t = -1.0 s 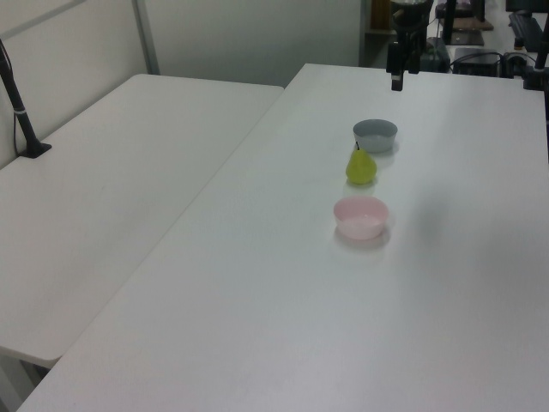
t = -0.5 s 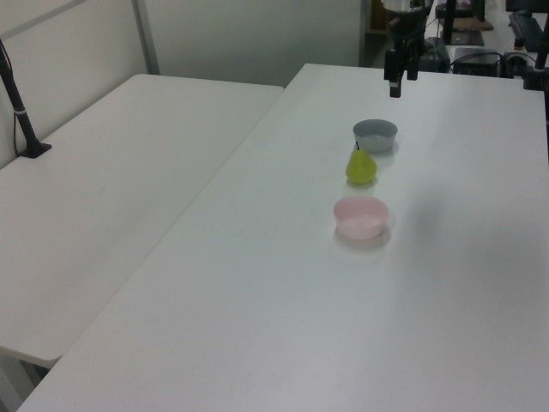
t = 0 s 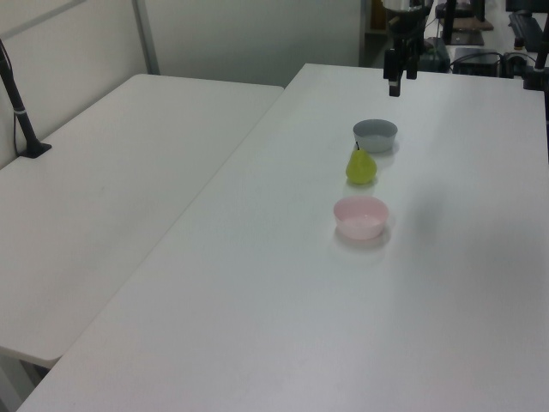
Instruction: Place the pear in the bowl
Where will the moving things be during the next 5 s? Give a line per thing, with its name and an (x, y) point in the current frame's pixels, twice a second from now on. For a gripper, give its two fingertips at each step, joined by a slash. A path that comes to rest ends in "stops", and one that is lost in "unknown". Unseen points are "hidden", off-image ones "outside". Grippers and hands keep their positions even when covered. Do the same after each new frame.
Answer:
green pear: (361, 167) (361, 167) (361, 167) (361, 167) (361, 167) (361, 167) (361, 166) (360, 166) (358, 134) (364, 111) (346, 134)
gripper: (411, 80)/(395, 96) (408, 78)/(393, 94) (403, 75)/(388, 91) (373, 98)/(363, 115) (361, 134)/(356, 154) (363, 151)/(362, 173) (366, 156)/(367, 178) (365, 160)/(366, 179) (362, 133)/(362, 152) (370, 108)/(369, 126) (351, 130)/(351, 150)

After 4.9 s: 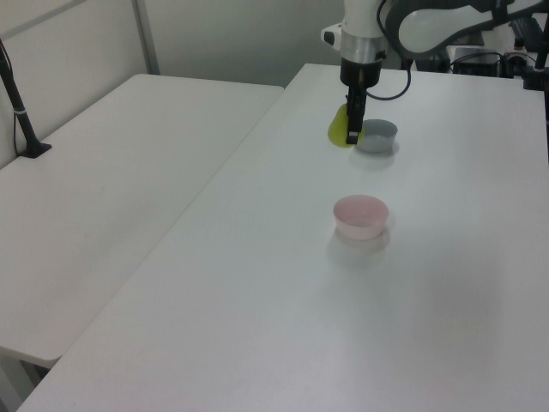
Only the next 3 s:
green pear: (346, 127) (350, 165) (354, 200) (357, 213) stops
gripper: (352, 124)/(351, 144) (355, 160)/(357, 181) (359, 192)/(362, 215) (356, 197)/(360, 224) (356, 167)/(355, 194) (380, 97)/(369, 118) (403, 69)/(388, 84)

